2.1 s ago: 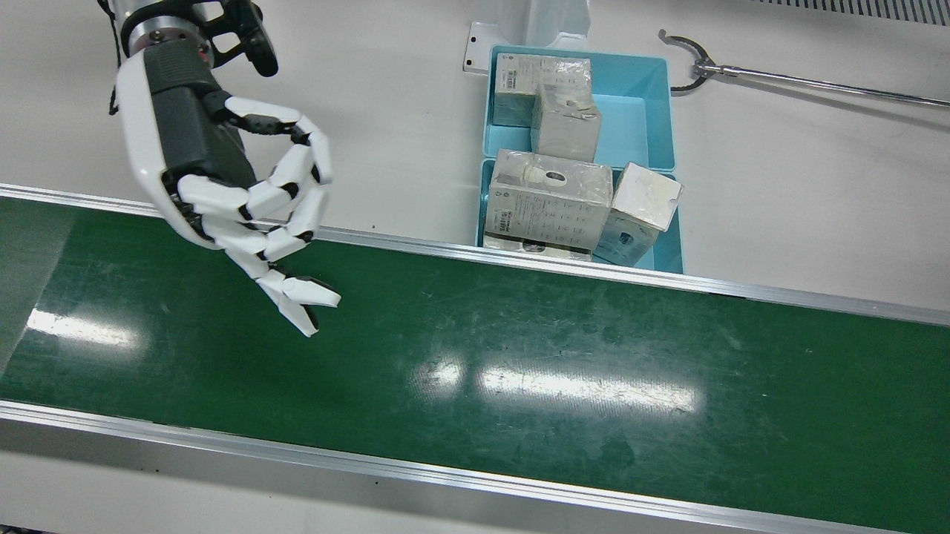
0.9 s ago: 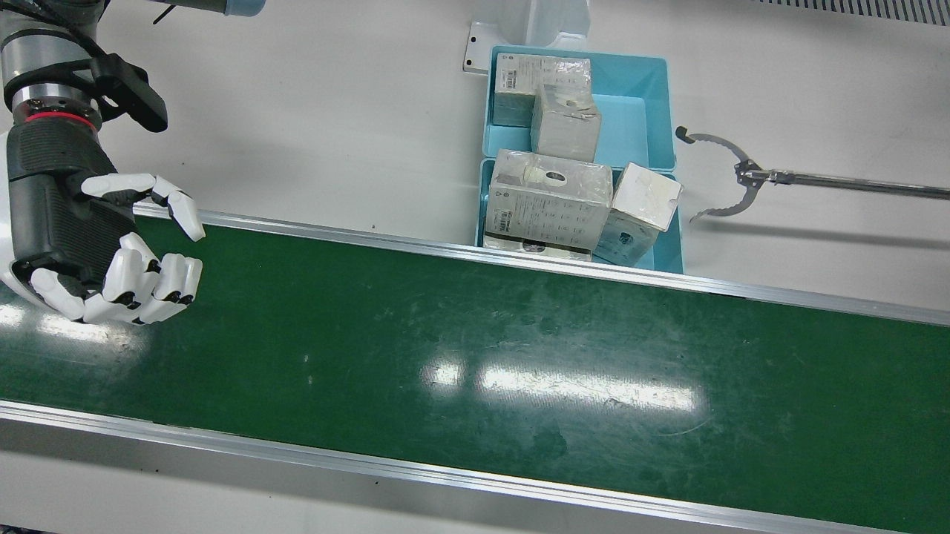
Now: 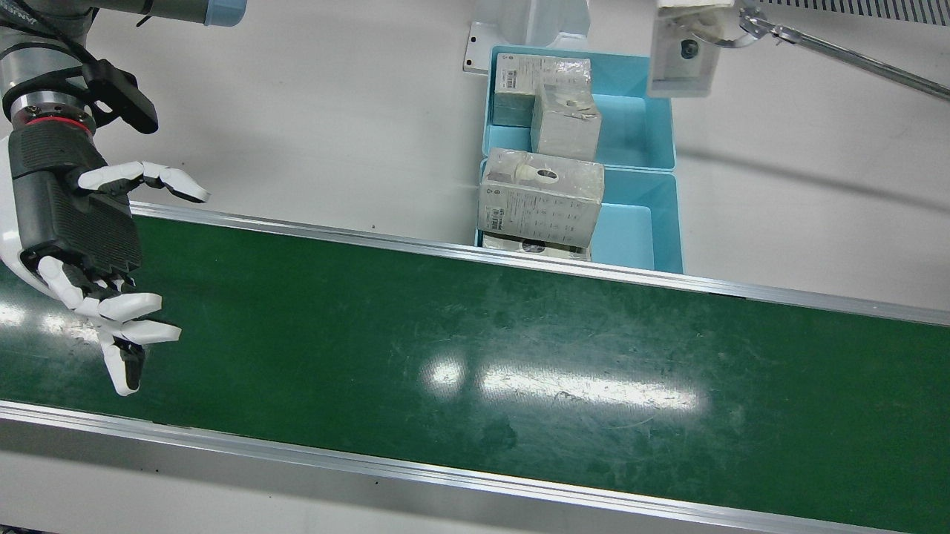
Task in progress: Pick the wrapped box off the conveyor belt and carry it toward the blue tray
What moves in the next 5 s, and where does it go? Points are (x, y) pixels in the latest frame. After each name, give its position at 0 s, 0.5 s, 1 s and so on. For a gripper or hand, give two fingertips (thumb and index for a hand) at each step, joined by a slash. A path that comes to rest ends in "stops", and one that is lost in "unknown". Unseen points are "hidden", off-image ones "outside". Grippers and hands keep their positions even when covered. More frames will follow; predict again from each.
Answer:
large plastic-wrapped box: hidden hidden hidden hidden hidden hidden (946, 423) (940, 418) (934, 412) (918, 406) (900, 400)
small white box: (687, 46) (671, 59) (654, 72) (637, 84) stops
long labelled white box: (540, 200) (540, 200) (540, 200) (540, 200) (572, 179) (604, 156) (631, 137) (632, 131) (632, 125) stops
five-fingered robot hand: (205, 197)/(160, 301) (212, 201)/(168, 299) (220, 204)/(176, 297) (227, 208)/(184, 295) (235, 195)/(191, 306) (244, 183)/(198, 317) (250, 167)/(202, 319) (242, 133)/(194, 276) (235, 100)/(186, 233) (238, 80)/(187, 205) (242, 66)/(188, 186)
metal reacher claw: (678, 4)/(684, 28) (653, 66)/(658, 107) (628, 128)/(632, 185) (603, 190)/(606, 264) (627, 155)/(630, 223) (652, 117)/(655, 180) (672, 84)/(675, 143) (672, 68)/(675, 138) (672, 53)/(675, 133) (619, 110)/(626, 191) (558, 183)/(569, 261)

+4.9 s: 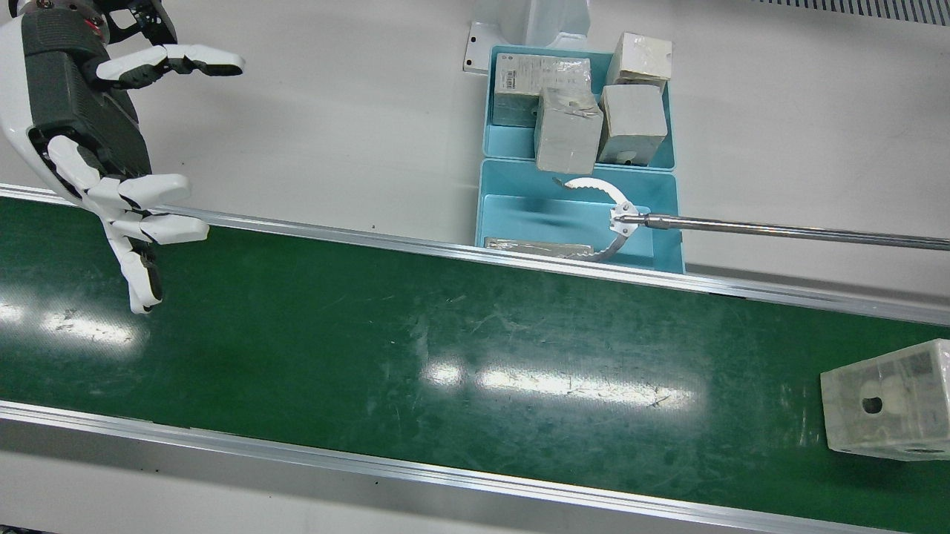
large plastic-wrapped box: (902, 400) (885, 396) (864, 391) (839, 387) (814, 383) (786, 378) (751, 373) (719, 369) (689, 365) (658, 361) (625, 356)
wrapped box with holes: (539, 255) (539, 255) (539, 255) (539, 253) (540, 252) (566, 217) (637, 125) (656, 72) (635, 50) (613, 43) (591, 50)
five-fingered robot hand: (243, 65)/(190, 185) (236, 72)/(179, 193) (223, 83)/(164, 206) (202, 100)/(143, 228) (181, 118)/(123, 250) (161, 136)/(101, 265) (143, 156)/(78, 266) (171, 177)/(111, 286) (234, 200)/(188, 320) (303, 220)/(265, 350) (376, 236)/(342, 378)
metal reacher claw: (557, 179)/(568, 260) (568, 204)/(575, 271) (571, 219)/(576, 276) (561, 217)/(567, 273) (551, 215)/(559, 269) (572, 176)/(583, 234) (646, 75)/(663, 145) (671, 23)/(685, 91) (659, 8)/(663, 66) (656, 26)/(657, 67) (663, 70)/(665, 90)

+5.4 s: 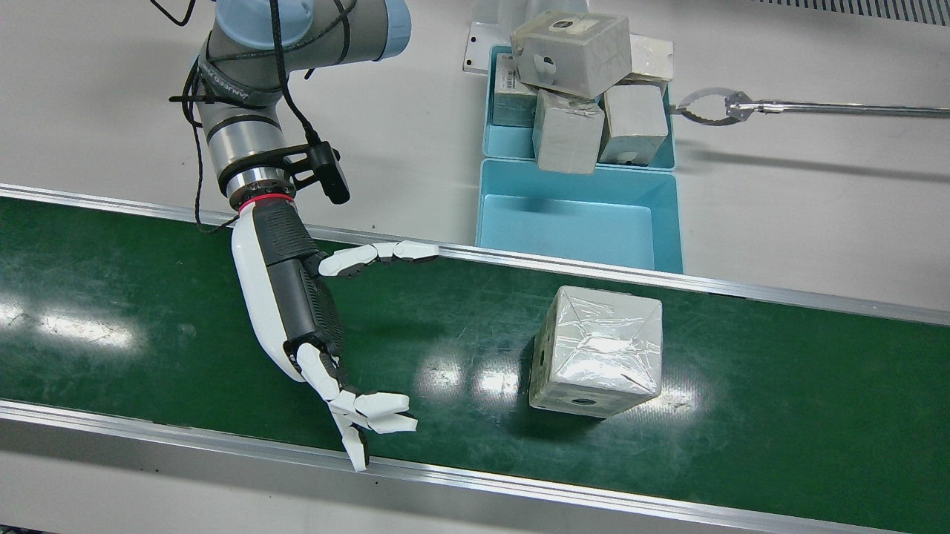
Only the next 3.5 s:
large plastic-wrapped box: (597, 352) (565, 347) (533, 342) (503, 337) (475, 331) (447, 326) (455, 267) (490, 168)
small white box: (637, 85) (648, 86) (659, 87) (692, 88) (742, 90) (792, 91) hidden hidden
long labelled white box: (632, 123) (638, 123) (645, 123) (680, 125) (735, 128) (791, 131) hidden hidden
wrapped box with holes: (572, 55) (576, 56) (580, 56) (614, 58) (668, 62) (723, 65) hidden hidden
taped white box: (568, 131) (572, 131) (576, 131) (610, 133) (665, 138) (721, 142) hidden hidden
white box with barcode: (540, 89) (548, 90) (556, 91) (589, 94) (639, 97) (689, 101) (776, 108) (891, 117)
blue tray: (579, 108) (587, 110) (596, 112) (630, 117) (682, 124) (734, 132) (808, 140) (898, 149)
five-fingered robot hand: (439, 251)/(408, 402) (444, 254)/(415, 395) (448, 258)/(422, 388) (451, 260)/(428, 380) (453, 260)/(434, 372) (455, 261)/(440, 363) (472, 198)/(453, 298) (502, 88)/(471, 189)
metal reacher claw: (668, 108)/(672, 110) (715, 111)/(720, 112) (763, 113)/(767, 115) (794, 117)/(798, 119) (814, 123)/(818, 126) (834, 128)/(838, 132) outside outside

